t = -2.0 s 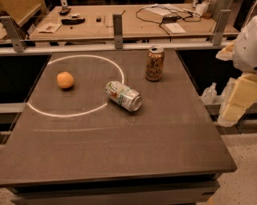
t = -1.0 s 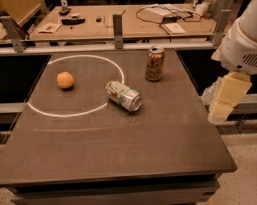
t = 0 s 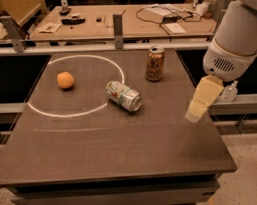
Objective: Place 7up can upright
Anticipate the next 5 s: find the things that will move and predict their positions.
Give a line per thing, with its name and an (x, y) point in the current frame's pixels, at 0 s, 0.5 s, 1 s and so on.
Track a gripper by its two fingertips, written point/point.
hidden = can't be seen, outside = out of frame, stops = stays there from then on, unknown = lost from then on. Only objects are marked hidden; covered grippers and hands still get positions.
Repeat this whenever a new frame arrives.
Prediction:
robot gripper: (192, 119)/(206, 64) (181, 117)/(196, 63) (170, 116)/(186, 63) (157, 113)/(177, 64) (143, 110)/(171, 70) (131, 107)/(166, 74) (126, 105)/(163, 75) (121, 111)/(155, 75) (115, 115)/(148, 76) (108, 114)/(138, 75) (105, 111)/(133, 74)

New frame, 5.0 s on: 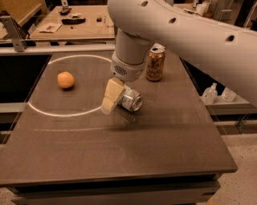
white and green 7up can: (124, 96) (124, 96) (124, 96) (123, 97) (125, 92) (135, 83) (145, 74) (153, 76) (158, 77) (160, 78) (159, 83)
robot gripper: (105, 111)/(133, 74) (108, 112)/(136, 78) (115, 117)/(137, 87) (120, 115)/(132, 94) (125, 109)/(134, 89) (135, 100)/(143, 82) (144, 92)/(153, 75) (151, 95)/(157, 76) (156, 97)/(158, 76) (158, 98)/(160, 77) (156, 104)/(159, 82)

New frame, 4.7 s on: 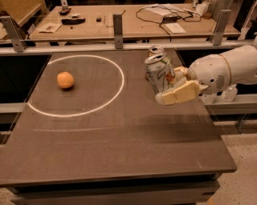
white and green 7up can: (161, 78) (159, 86) (156, 94) (155, 102) (155, 109) (154, 114) (154, 117) (154, 120) (155, 122) (156, 125) (157, 127)
robot gripper: (158, 99)/(161, 78) (155, 107)/(158, 84) (151, 115)/(155, 91) (148, 123)/(153, 99) (146, 128)/(153, 104) (144, 131)/(153, 108) (143, 134)/(153, 112) (144, 136)/(153, 114) (145, 144)/(154, 112) (146, 154)/(155, 109) (148, 164)/(155, 105)

